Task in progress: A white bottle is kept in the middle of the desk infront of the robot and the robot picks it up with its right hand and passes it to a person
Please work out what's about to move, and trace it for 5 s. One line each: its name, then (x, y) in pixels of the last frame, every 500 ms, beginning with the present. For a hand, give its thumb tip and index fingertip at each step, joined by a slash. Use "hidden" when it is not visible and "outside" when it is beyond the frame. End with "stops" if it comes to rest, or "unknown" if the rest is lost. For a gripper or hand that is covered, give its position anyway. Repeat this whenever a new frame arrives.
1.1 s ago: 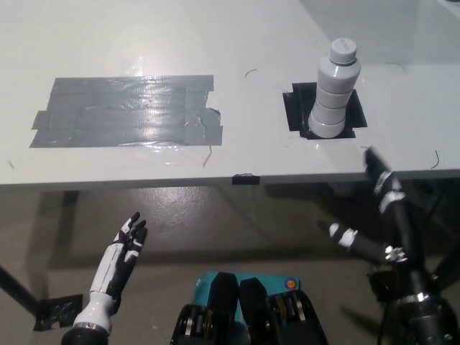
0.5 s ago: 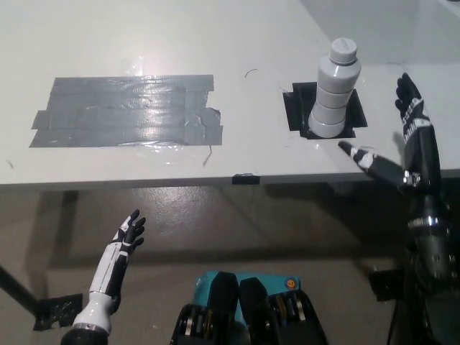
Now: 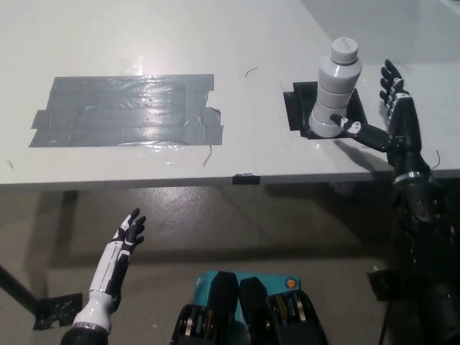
white plastic bottle: (334, 89) (334, 88) (340, 82) (359, 68) (328, 60) (261, 51) (242, 72) (236, 53) hidden hidden hidden
left robot hand: (142, 237)/(138, 209) (143, 235)/(140, 206) (144, 228)/(141, 199) (147, 220)/(142, 191) (147, 219)/(143, 190) (148, 218)/(144, 190) (148, 213)/(144, 189) (151, 211)/(145, 189) (153, 212)/(146, 190) (155, 213)/(146, 192) (156, 221)/(145, 200)
right robot hand: (331, 116)/(387, 60) (312, 104)/(362, 54) (315, 93)/(354, 65) (334, 77)/(340, 70) (305, 72)/(316, 63) (241, 70)/(272, 52) (226, 89)/(258, 67) (222, 87)/(254, 56) (224, 92)/(258, 40) (247, 125)/(290, 63) (293, 197)/(345, 132)

